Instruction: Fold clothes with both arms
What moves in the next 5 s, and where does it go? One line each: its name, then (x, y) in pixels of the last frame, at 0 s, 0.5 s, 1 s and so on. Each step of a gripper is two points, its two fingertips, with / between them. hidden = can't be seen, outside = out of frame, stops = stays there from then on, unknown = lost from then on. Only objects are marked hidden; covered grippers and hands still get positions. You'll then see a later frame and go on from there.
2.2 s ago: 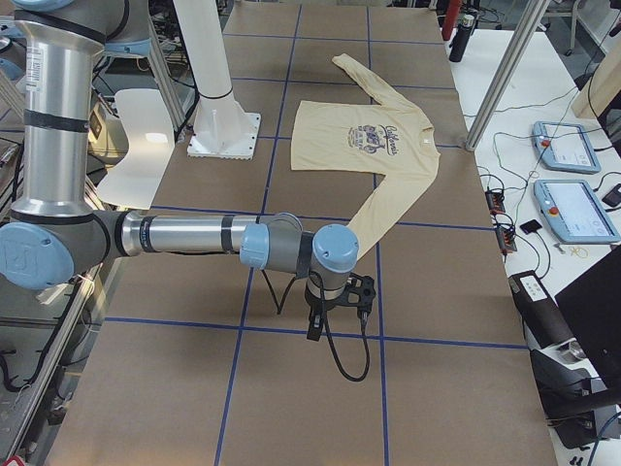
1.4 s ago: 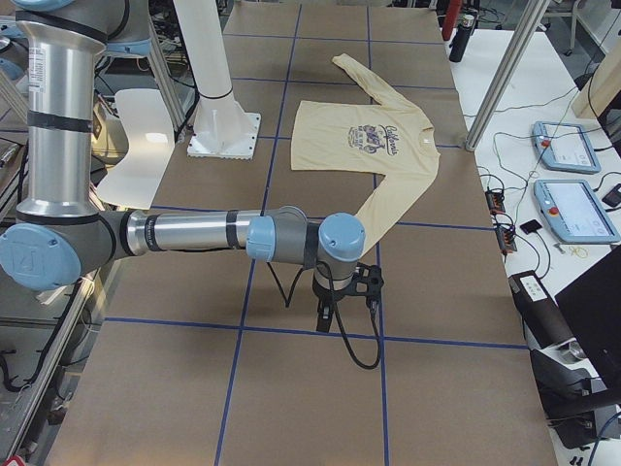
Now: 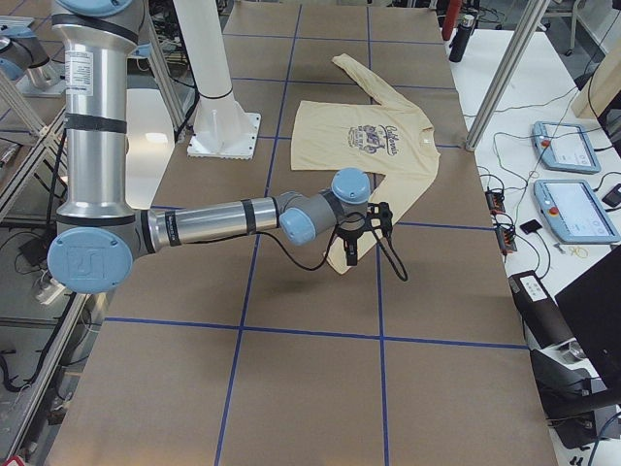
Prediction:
robot's right gripper: (347, 233)/(350, 260) (340, 233)/(340, 259) (336, 240)/(337, 265) (339, 244)/(340, 267) (337, 247)/(338, 271) (334, 250)/(335, 272) (332, 252)/(333, 272) (332, 251)/(333, 262) (337, 250)/(337, 250) (355, 222)/(355, 223) (386, 170)/(386, 171)

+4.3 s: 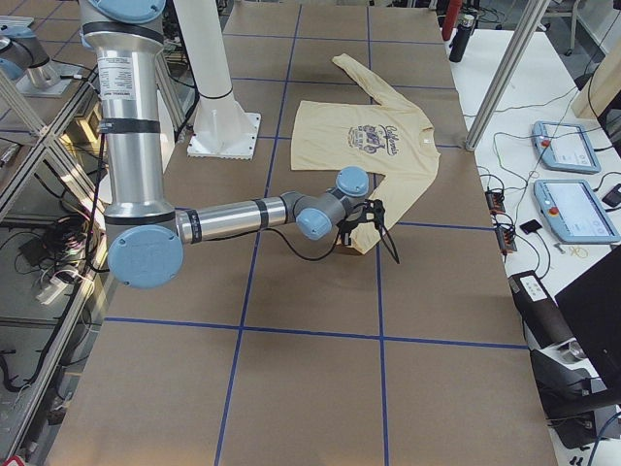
pale yellow long-sleeve shirt: (372, 150) (371, 147) (371, 143) (369, 140) (368, 137) stops
robot's left gripper: outside/(371, 7) outside/(372, 7) outside/(372, 8) (377, 1)/(373, 9) (377, 3)/(374, 11) (377, 4)/(373, 12) (378, 5)/(374, 13) (380, 4)/(377, 12) (382, 4)/(381, 11) (366, 23)/(367, 30) (350, 43)/(354, 51)
robot's right gripper: (344, 238)/(344, 238) (374, 189)/(374, 190) (399, 149)/(399, 149) (410, 108)/(411, 108) (407, 91)/(407, 91) (396, 93)/(396, 93) (394, 94)/(394, 94) (391, 79)/(392, 93) (395, 77)/(395, 96) (389, 95)/(389, 113) (376, 123)/(378, 141)

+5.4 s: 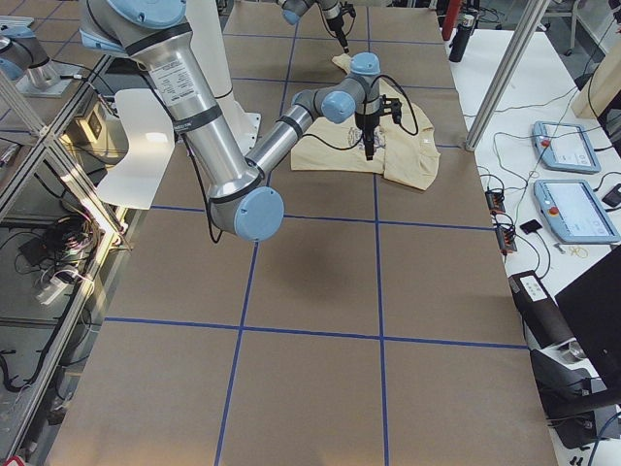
robot's left gripper: (343, 45)/(346, 53) (341, 49)/(344, 57) (339, 53)/(342, 61) (338, 56)/(341, 62) (339, 57)/(341, 62) (340, 60)/(341, 62) (340, 62)/(340, 62) (353, 56)/(353, 56) (387, 50)/(387, 50) (405, 55)/(405, 55) (389, 78)/(389, 78)
robot's right gripper: (368, 140)/(370, 159) (369, 143)/(371, 162) (370, 142)/(372, 161) (371, 141)/(372, 160) (371, 141)/(372, 160) (371, 141)/(373, 160) (373, 141)/(374, 161) (369, 145)/(370, 164) (363, 157)/(366, 175) (362, 162)/(365, 180) (363, 164)/(366, 182)

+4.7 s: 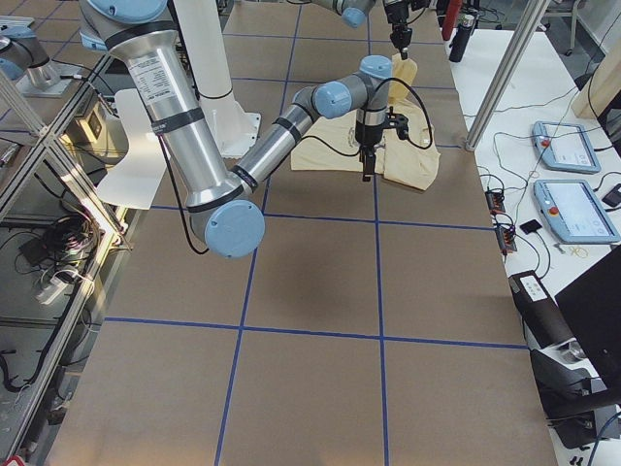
robot's left gripper: (403, 61)/(403, 61) (383, 87)/(383, 87) (389, 95)/(389, 95) (386, 110)/(386, 110) (376, 131)/(376, 131) (367, 143)/(368, 143) (367, 136)/(375, 137) (364, 110)/(371, 110) (349, 78)/(352, 78) (342, 66)/(344, 66) (342, 64)/(344, 63)
robot's right gripper: (362, 163)/(366, 181) (363, 165)/(366, 183) (363, 168)/(367, 186) (363, 171)/(367, 189) (364, 172)/(368, 191) (365, 173)/(368, 192) (363, 171)/(367, 189) (356, 161)/(358, 180) (333, 151)/(331, 170) (308, 153)/(306, 172) (303, 153)/(301, 172)

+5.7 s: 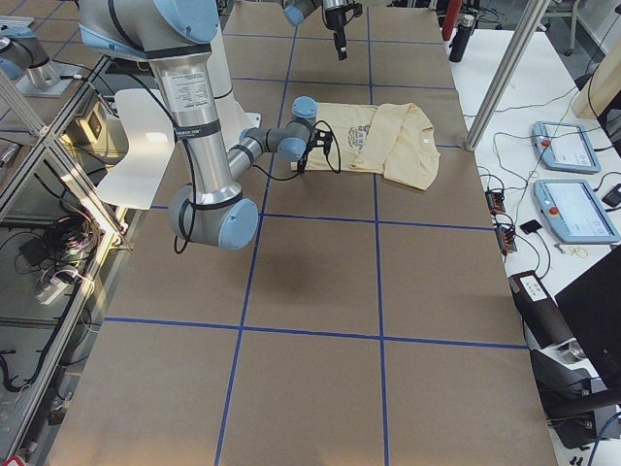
robot's left gripper: (342, 62)/(344, 61) (342, 62)/(344, 61) (341, 62)/(343, 62) (327, 68)/(330, 70) (310, 90)/(313, 95) (307, 96)/(310, 102) (304, 101)/(307, 107) (303, 102)/(306, 108) stops
robot's right gripper: (304, 157)/(302, 172) (303, 159)/(301, 169) (300, 162)/(299, 162) (299, 153)/(299, 153) (301, 150)/(301, 150) stops

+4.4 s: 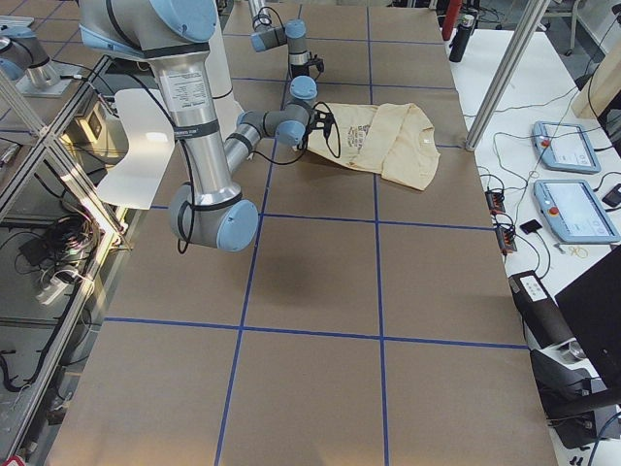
pale yellow long-sleeve shirt: (369, 139) (369, 139) (367, 138) (362, 139) (354, 141) (345, 143) (349, 146) (358, 149) (367, 152) stops
robot's left gripper: (303, 103)/(305, 108) (304, 106)/(304, 107) (304, 103)/(304, 104) (300, 98)/(300, 98) (287, 99)/(287, 99) (280, 96)/(280, 96) (312, 83)/(313, 83) (358, 76)/(358, 76) (385, 81)/(385, 81) (393, 92)/(393, 92) (398, 102)/(398, 102)
robot's right gripper: (303, 147)/(303, 148) (303, 148)/(303, 148) (301, 148)/(301, 148) (292, 149)/(292, 150) (268, 148)/(268, 149) (267, 145)/(267, 145) (296, 146)/(296, 147) (335, 145)/(334, 145) (364, 148)/(364, 149) (371, 157)/(371, 157) (379, 163)/(378, 164)

